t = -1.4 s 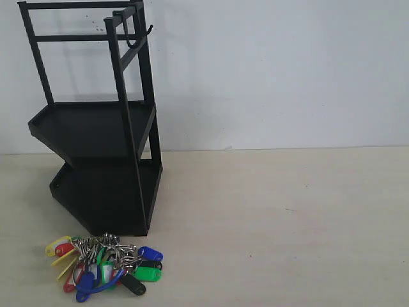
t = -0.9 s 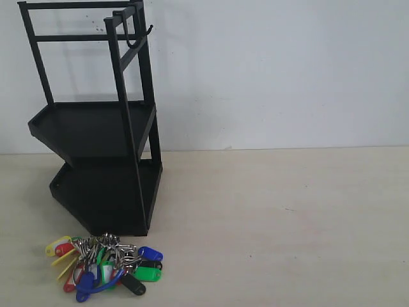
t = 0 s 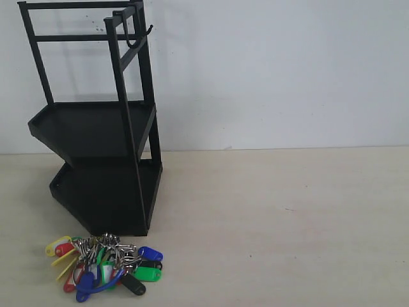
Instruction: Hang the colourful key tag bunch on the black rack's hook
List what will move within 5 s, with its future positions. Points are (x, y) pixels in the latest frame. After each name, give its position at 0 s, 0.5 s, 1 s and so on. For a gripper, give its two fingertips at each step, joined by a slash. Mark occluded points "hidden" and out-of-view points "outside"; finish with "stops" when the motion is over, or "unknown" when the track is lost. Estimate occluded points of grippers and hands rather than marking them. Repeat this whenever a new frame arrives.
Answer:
robot's right gripper: outside outside outside outside (393, 192)/(393, 192) (301, 203)/(301, 203) (171, 233)/(171, 233) (88, 265)/(110, 281) (59, 285)/(78, 306) (72, 269)/(89, 291) (79, 265)/(96, 286)

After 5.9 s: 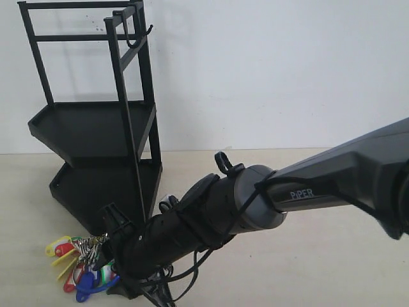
colourful key tag bunch: (104, 265) (104, 265) (104, 265) (104, 265) (102, 265) (97, 265) (90, 263) (78, 249) (90, 219) (156, 240) (194, 250)
robot's right gripper: (96, 268)/(110, 292) (100, 274)/(113, 298) (104, 270)/(117, 293) (104, 275)/(118, 298) (99, 273)/(113, 295) (95, 271)/(109, 292) (102, 284)/(103, 287) (78, 235)/(81, 236) (68, 189)/(72, 189) (154, 221)/(158, 222) (230, 240)/(233, 239)

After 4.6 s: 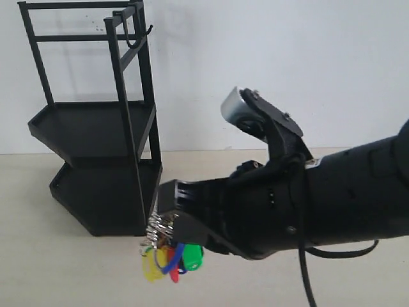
colourful key tag bunch: (171, 246) (200, 251) (228, 255) (234, 230) (208, 208) (221, 187) (202, 144) (203, 109) (221, 112) (224, 142) (215, 138)
robot's right gripper: (176, 231)/(180, 232) (230, 228)/(234, 227) (242, 205)/(245, 205) (251, 204)/(255, 203) (224, 180)/(227, 179) (243, 148)/(246, 147) (217, 98)/(220, 97) (214, 77)/(217, 76) (228, 45)/(232, 44) (229, 72)/(232, 71) (224, 76)/(227, 75)

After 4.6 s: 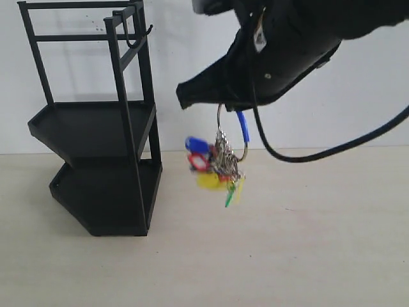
colourful key tag bunch: (220, 153) (214, 134) (208, 114) (173, 109) (164, 91) (163, 106) (157, 86) (152, 95) (146, 101) stops
robot's right gripper: (228, 102)/(231, 101) (218, 81)/(221, 80) (203, 33)/(207, 33) (177, 40)/(180, 40) (166, 22)/(169, 21) (152, 45)/(155, 43) (143, 15)/(146, 14) (139, 34)/(142, 32) (121, 44)/(146, 36) (223, 8)/(224, 8) (274, 128)/(275, 128)

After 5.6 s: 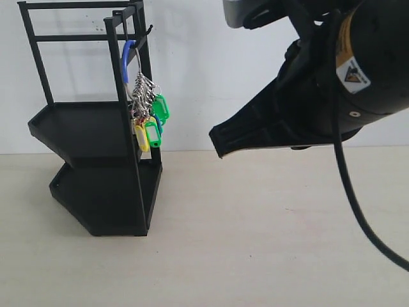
robot's right gripper: (273, 129)/(273, 129) (272, 126)/(273, 126) (400, 62)/(400, 62) outside outside outside outside outside outside stops

